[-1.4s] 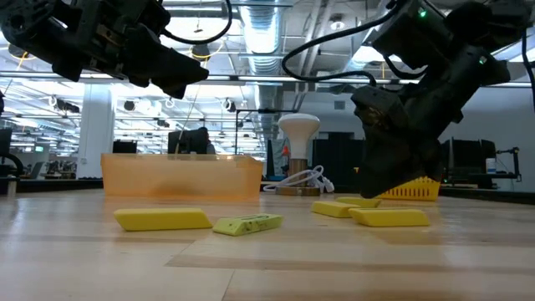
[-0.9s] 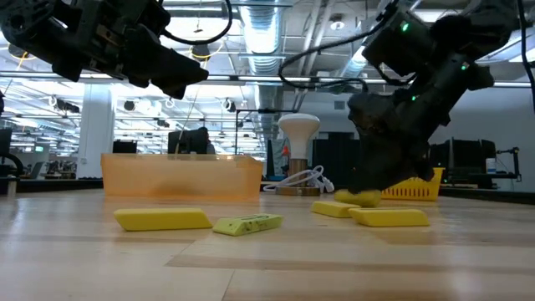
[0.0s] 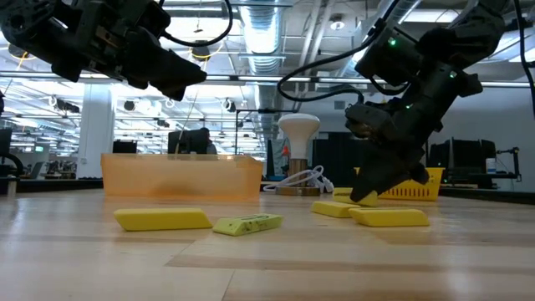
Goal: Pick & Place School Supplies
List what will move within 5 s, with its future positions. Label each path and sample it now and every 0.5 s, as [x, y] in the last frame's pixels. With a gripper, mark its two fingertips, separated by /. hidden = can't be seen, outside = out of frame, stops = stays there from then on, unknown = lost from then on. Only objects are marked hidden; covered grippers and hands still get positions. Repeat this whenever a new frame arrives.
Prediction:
robot's left gripper: [206, 77]/[200, 72] [204, 74]/[202, 73] [204, 74]/[203, 73] [205, 68]/[205, 68] [206, 65]/[206, 65] [206, 65]/[205, 65] [209, 63]/[205, 60] [195, 66]/[189, 59] [171, 106]/[158, 81] [182, 144]/[173, 114] [178, 163]/[172, 137]
robot's right gripper: [357, 201]/[358, 202] [330, 149]/[331, 151] [450, 99]/[450, 103] outside outside outside outside outside/[398, 7] [299, 39]/[304, 50] [274, 42]/[279, 49] outside

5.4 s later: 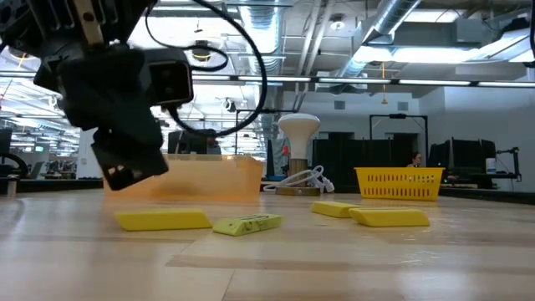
yellow eraser: [163, 219] [163, 219] [163, 219] [163, 218] [165, 210] [165, 207] [185, 181] [220, 120] [230, 68] [240, 17] hidden
robot's left gripper: [164, 170]/[158, 144] [167, 207]/[160, 179] [161, 227]/[155, 206] [151, 241]/[145, 223] [157, 249]/[152, 236] [152, 247]/[148, 240] [164, 233]/[162, 230] [238, 85]/[237, 83] [241, 28]/[239, 26] [251, 3]/[250, 2] outside

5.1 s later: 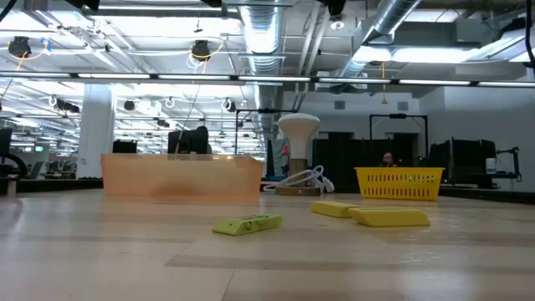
yellow eraser: hidden [258, 6] [253, 2] [253, 3] [254, 9] [262, 28] hidden hidden hidden hidden hidden
robot's left gripper: outside outside outside outside outside [254, 46]/[245, 42] [238, 79]/[230, 78] [238, 77]/[231, 75] stops
robot's right gripper: outside outside outside outside outside [268, 18]/[268, 19] [389, 90]/[388, 91] outside outside outside outside

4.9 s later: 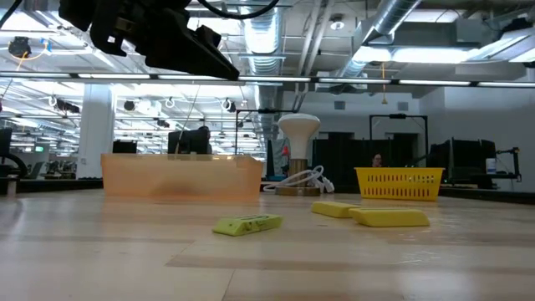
robot's left gripper: [238, 75]/[230, 74] [237, 74]/[228, 72] [237, 74]/[228, 72] [227, 65]/[216, 55] [234, 57]/[224, 44] [222, 86]/[218, 75] [220, 82]/[216, 71] [220, 82]/[216, 71] [220, 82]/[216, 71] [220, 80]/[216, 68] [220, 77]/[215, 65]
robot's right gripper: outside outside outside [444, 19]/[441, 39] [345, 93]/[352, 95] [322, 143]/[327, 151] [333, 146]/[335, 161] [347, 166]/[350, 180] [353, 170]/[353, 184] [347, 154]/[347, 171] [308, 189]/[311, 205]

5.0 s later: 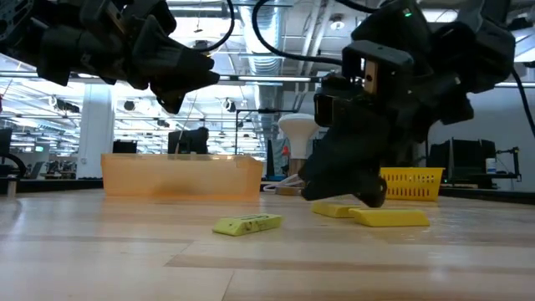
yellow eraser: [337, 209] [338, 209] [340, 208] [349, 208] [354, 208] [354, 208] [356, 206] [358, 205] [363, 200] [362, 198] [357, 203]
robot's right gripper: [309, 192]/[312, 208] [333, 163]/[335, 177] [330, 195]/[333, 209] [343, 187]/[345, 200] [348, 182]/[350, 195] [355, 192]/[358, 204] [370, 206]/[372, 216] [372, 208]/[374, 219] [369, 207]/[371, 219] [373, 212]/[376, 225] [372, 217]/[375, 225]

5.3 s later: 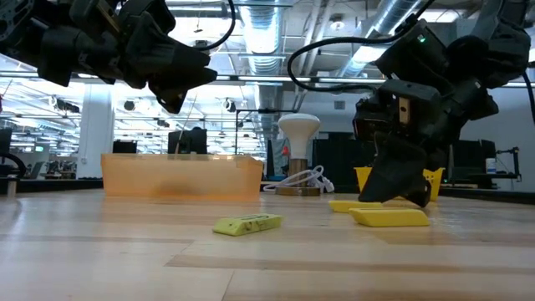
yellow eraser: [355, 206] [355, 206] [355, 206] [351, 203] [346, 199] [339, 193] [331, 187] [325, 182] hidden hidden hidden
robot's right gripper: [377, 222]/[377, 222] [346, 174]/[347, 180] [350, 177]/[350, 194] [356, 190]/[357, 203] [349, 193]/[351, 205] [350, 196]/[352, 207] [353, 207]/[354, 208] [323, 171]/[324, 173] [356, 75]/[356, 78] outside outside

